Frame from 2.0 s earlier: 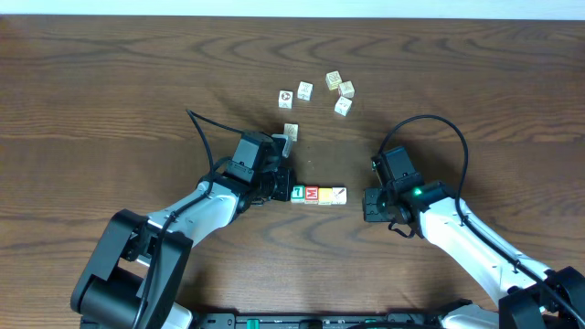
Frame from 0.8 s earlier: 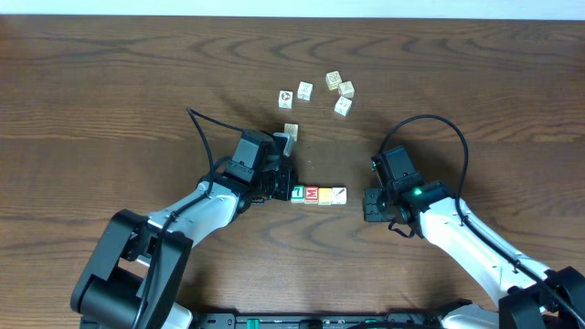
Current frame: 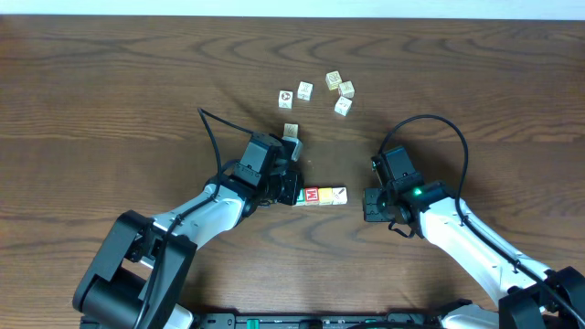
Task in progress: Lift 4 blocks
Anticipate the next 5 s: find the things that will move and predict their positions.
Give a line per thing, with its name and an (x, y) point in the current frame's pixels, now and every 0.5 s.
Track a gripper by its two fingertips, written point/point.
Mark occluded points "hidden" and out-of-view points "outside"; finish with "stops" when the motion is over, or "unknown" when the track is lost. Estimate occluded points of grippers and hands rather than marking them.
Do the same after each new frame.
robot's left gripper: (303, 181)/(304, 181) (285, 168)/(286, 168) (278, 188)/(279, 188) (278, 191)/(279, 191) stops
robot's right gripper: (376, 204)/(376, 204) (373, 196)/(373, 196) (369, 199)/(369, 199) (358, 190)/(358, 190) (351, 197)/(351, 197) (342, 194)/(342, 194) (352, 194)/(352, 194) (351, 199)/(351, 199) (350, 200)/(350, 200) (340, 195)/(340, 195) (342, 195)/(342, 195)

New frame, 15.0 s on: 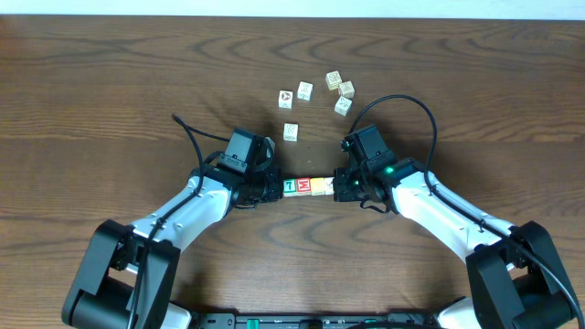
green 7 block: (290, 187) (290, 186) (290, 185) (291, 183) (291, 180) (293, 176) (293, 174) stops
red M block: (303, 186) (303, 184) (303, 182) (304, 181) (305, 179) (307, 176) (307, 173) stops
yellow block: (317, 186) (317, 182) (317, 180) (318, 179) (320, 178) (321, 176) (322, 173) (322, 173) stops
white picture block: (331, 186) (330, 180) (330, 177) (332, 178) (333, 178) (334, 176) (335, 173) (335, 173) stops
robot's left gripper: (285, 187)/(286, 187) (285, 186)/(286, 186) (285, 187)/(286, 186) (286, 184)/(287, 183) (287, 180)/(288, 180) (287, 177)/(288, 177) (288, 173)/(289, 173) stops
robot's right gripper: (338, 186)/(338, 186) (338, 183)/(338, 183) (338, 177)/(338, 177) (339, 179)/(339, 179) (340, 178)/(340, 178) (341, 177)/(341, 177) (342, 174)/(342, 174) (342, 173)/(342, 173) (342, 173)/(342, 173) (342, 169)/(342, 169) (342, 168)/(342, 168)

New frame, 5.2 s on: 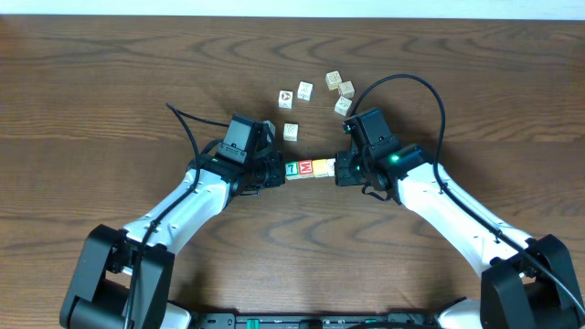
green 7 block: (292, 170) (293, 166) (293, 165) (293, 164) (293, 162) (293, 158) stops
red M block: (305, 169) (308, 166) (308, 165) (308, 164) (308, 162) (308, 158) stops
yellow block: (320, 168) (321, 166) (322, 165) (322, 164) (322, 162) (322, 158) stops
robot's left gripper: (288, 170)/(289, 170) (289, 164)/(290, 164) (289, 164)/(290, 164) (289, 164)/(290, 164) (289, 157)/(290, 157) (289, 157)/(290, 157) stops

